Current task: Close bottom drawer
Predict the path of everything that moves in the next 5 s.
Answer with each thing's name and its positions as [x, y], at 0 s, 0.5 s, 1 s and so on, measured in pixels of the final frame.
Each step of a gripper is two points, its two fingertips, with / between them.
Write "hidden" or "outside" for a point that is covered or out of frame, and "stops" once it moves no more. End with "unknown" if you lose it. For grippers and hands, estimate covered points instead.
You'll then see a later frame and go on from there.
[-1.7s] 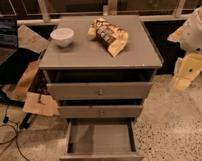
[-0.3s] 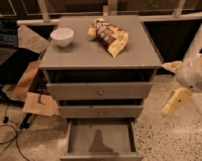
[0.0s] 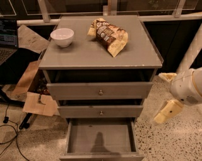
grey wooden drawer: [102, 140] [101, 136] stops
robot gripper with yellow fingers: [159, 75]/[155, 123] [155, 81]/[149, 128] [152, 85]/[145, 131] [151, 84]/[142, 131] [151, 86]/[141, 131] [150, 92]/[139, 134] [145, 102]/[133, 140] [141, 108]/[129, 145] [136, 114]/[125, 149] [136, 119]/[125, 147] [132, 127]/[125, 140]

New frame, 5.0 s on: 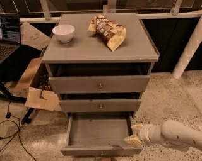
robot gripper with yellow fingers: [132, 127]/[125, 140] [129, 131]/[127, 136] [128, 134]/[127, 136] [128, 137]/[127, 139] [128, 140]/[127, 142] [128, 143]/[127, 145] [128, 144]/[127, 147] [128, 146]/[127, 148] [128, 148]/[127, 151] [128, 151]/[128, 153] [129, 154]/[128, 156]

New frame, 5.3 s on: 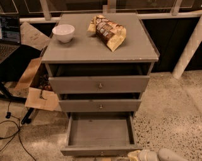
grey wooden drawer: [101, 134] [101, 134] [101, 134] [101, 132] [101, 130] [101, 128] [101, 127] [101, 126] [101, 126] [101, 124] [101, 122]
robot gripper with yellow fingers: [128, 153]/[128, 155] [128, 152]/[128, 154] [128, 151]/[127, 153] [127, 148]/[127, 150] [127, 145]/[127, 147] [128, 142]/[127, 144] [128, 139]/[128, 141] [128, 138]/[127, 139] [128, 136]/[127, 138] [127, 132]/[126, 133] [127, 128]/[126, 129]

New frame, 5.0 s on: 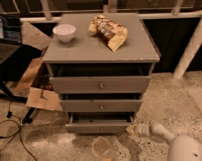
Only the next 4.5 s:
robot gripper with yellow fingers: [127, 128]/[126, 129] [126, 126]/[126, 128] [126, 123]/[125, 125] [125, 121]/[124, 123] [125, 120]/[122, 124] [125, 119]/[120, 125] [125, 119]/[119, 127] [125, 119]/[119, 130] [126, 119]/[118, 131] [126, 119]/[118, 131]

